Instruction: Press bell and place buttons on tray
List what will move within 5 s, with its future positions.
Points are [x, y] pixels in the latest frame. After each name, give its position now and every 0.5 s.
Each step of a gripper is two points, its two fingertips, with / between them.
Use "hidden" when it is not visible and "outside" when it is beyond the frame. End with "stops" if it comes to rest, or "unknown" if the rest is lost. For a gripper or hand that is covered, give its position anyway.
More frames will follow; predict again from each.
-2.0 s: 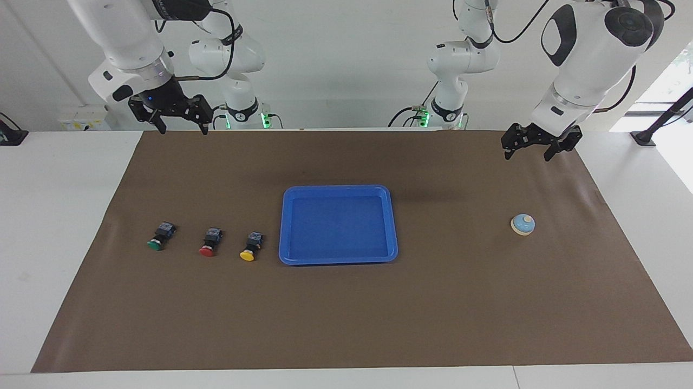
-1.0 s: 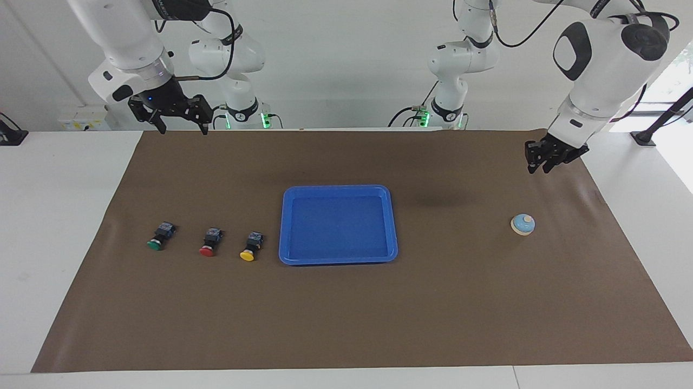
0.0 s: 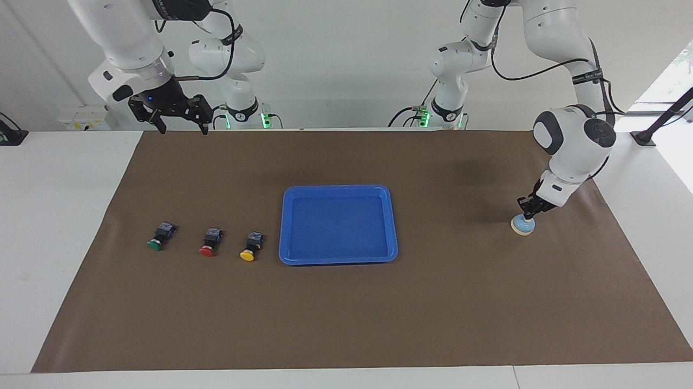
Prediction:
yellow push button: [252, 245] [252, 245] [252, 245] [252, 245] [252, 245] [252, 245] [252, 245] [251, 245] [255, 240] [293, 224] [305, 228]
left gripper: [162, 133]/[206, 134] [162, 133]/[206, 134] [166, 136]/[208, 137] [179, 162]/[219, 162] [215, 209]/[252, 210] [232, 238]/[266, 239] [239, 248]/[270, 249] [244, 247]/[260, 248] [249, 241]/[264, 242] [288, 225]/[302, 226] [299, 228]/[313, 229]
right gripper: [525, 218]/[528, 218] [528, 216]/[531, 216] [524, 182]/[548, 181] [513, 160]/[548, 161] [505, 165]/[542, 166] [505, 165]/[542, 166] [502, 165]/[539, 166] [503, 164]/[539, 166] [505, 164]/[542, 165] [508, 162]/[546, 163] [511, 159]/[549, 159]

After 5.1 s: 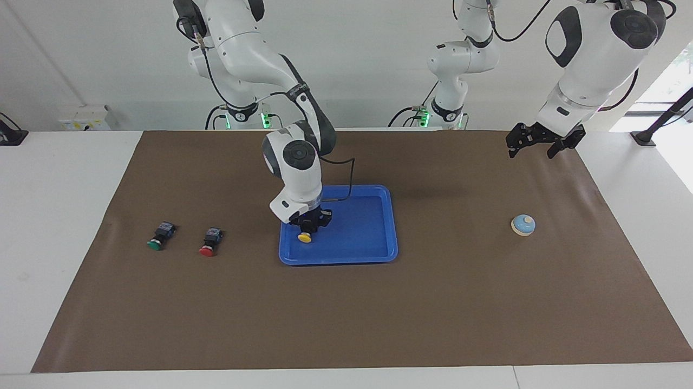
red push button: [210, 242] [210, 242] [210, 242] [210, 242] [210, 242] [215, 240] [252, 232] [318, 224] [333, 230] stops
left gripper: [302, 229]/[315, 230] [287, 221]/[318, 222] [238, 231]/[271, 233] [187, 241]/[221, 245] [196, 241]/[222, 244] [209, 239]/[223, 241] [245, 230]/[259, 231] [311, 222]/[325, 223] [325, 227]/[342, 228] [288, 223]/[316, 227] [223, 221]/[261, 226]

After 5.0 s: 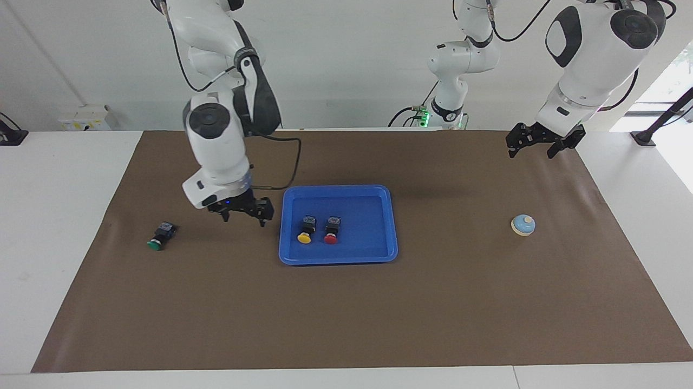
green push button: [160, 237] [160, 237] [160, 237] [160, 237] [159, 236] [178, 239] [260, 223] [338, 211] [359, 219] stops
left gripper: [225, 220]/[263, 226] [148, 227]/[185, 232] [145, 231]/[178, 236] [142, 232]/[172, 237] [154, 235]/[168, 238] [171, 238]/[185, 241] [255, 222]/[269, 225] [332, 210]/[346, 212] [352, 217]/[367, 220] [342, 219]/[366, 224] [290, 220]/[326, 227]

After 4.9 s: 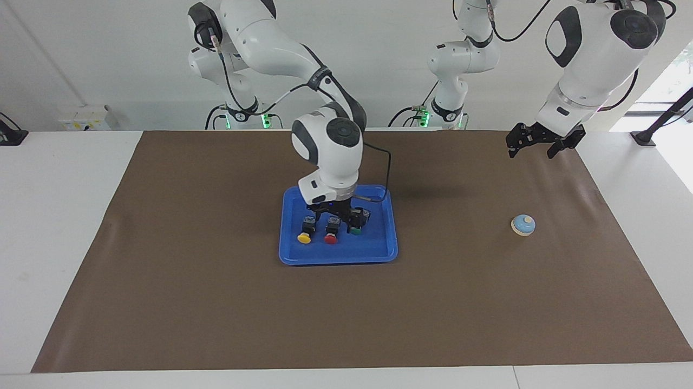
left gripper: [316, 221]/[350, 230] [229, 215]/[268, 218] [173, 167]/[215, 165] [165, 139]/[209, 137] stops
right gripper: [511, 158]/[550, 158] [511, 158]/[550, 158] [511, 158]/[550, 158] [511, 158]/[550, 158] [511, 158]/[550, 158] [511, 158]/[550, 158] [511, 158]/[550, 158] [525, 165]/[544, 164] [535, 187]/[539, 187] [528, 210]/[532, 210] [526, 210]/[534, 210]

